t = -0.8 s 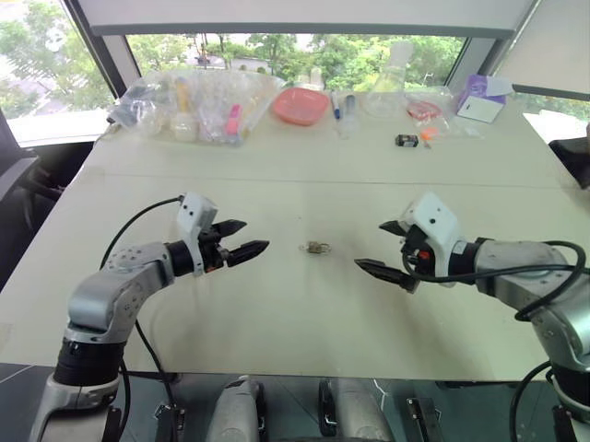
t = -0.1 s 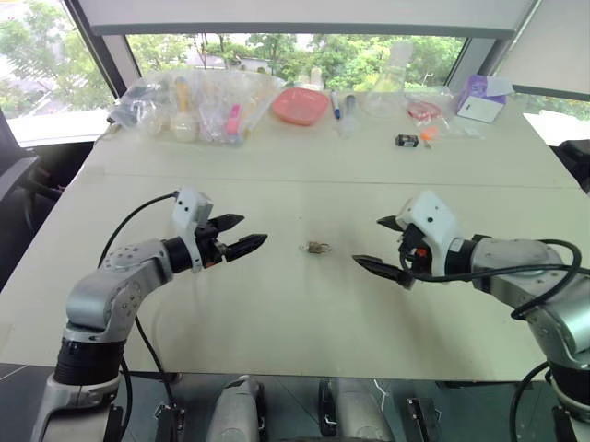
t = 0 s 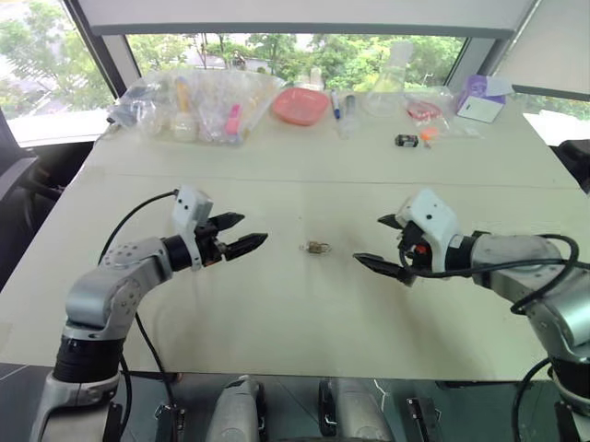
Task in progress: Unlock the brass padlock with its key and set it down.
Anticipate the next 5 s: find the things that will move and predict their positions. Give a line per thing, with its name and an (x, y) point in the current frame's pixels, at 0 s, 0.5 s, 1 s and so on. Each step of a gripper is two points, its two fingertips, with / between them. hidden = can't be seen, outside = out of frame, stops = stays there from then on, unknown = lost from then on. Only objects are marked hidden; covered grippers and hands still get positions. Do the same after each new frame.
brass padlock: (318, 248) (318, 248) (318, 248) (319, 243) (307, 198) (305, 190) (307, 192) (308, 187) (305, 177) (301, 173) (300, 173)
small silver key: (305, 248) (305, 248) (305, 248) (306, 242) (293, 196) (292, 188) (294, 189) (295, 185) (294, 178) hidden hidden
left gripper: (245, 215)/(268, 235) (252, 221)/(267, 248) (252, 228)/(268, 255) (255, 219)/(274, 242) (284, 190)/(291, 200) (292, 185)/(293, 189) (295, 186)/(296, 189) (292, 176)/(296, 183) (289, 163)/(295, 174) (297, 168)/(301, 177) (298, 169)/(299, 176)
right gripper: (377, 220)/(352, 255) (327, 224)/(313, 258) (320, 231)/(309, 263) (312, 238)/(308, 248) (299, 192)/(296, 203) (297, 182)/(293, 194) (299, 184)/(296, 196) (301, 179)/(297, 192) (299, 169)/(295, 183) (295, 165)/(292, 181) (312, 158)/(297, 196)

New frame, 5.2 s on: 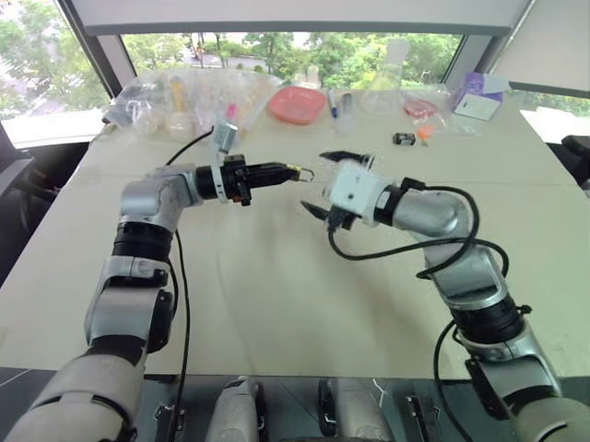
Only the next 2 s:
brass padlock: (300, 173) (304, 175) (303, 174) (304, 182) (324, 203)
left gripper: (298, 169)/(299, 176) (301, 170)/(301, 176) (301, 170)/(302, 176) (303, 172)/(304, 179) (322, 194)/(323, 199)
right gripper: (319, 155)/(300, 202) (349, 120)/(313, 160) (338, 129)/(306, 171) (326, 179)/(300, 213) (360, 227)/(340, 266)

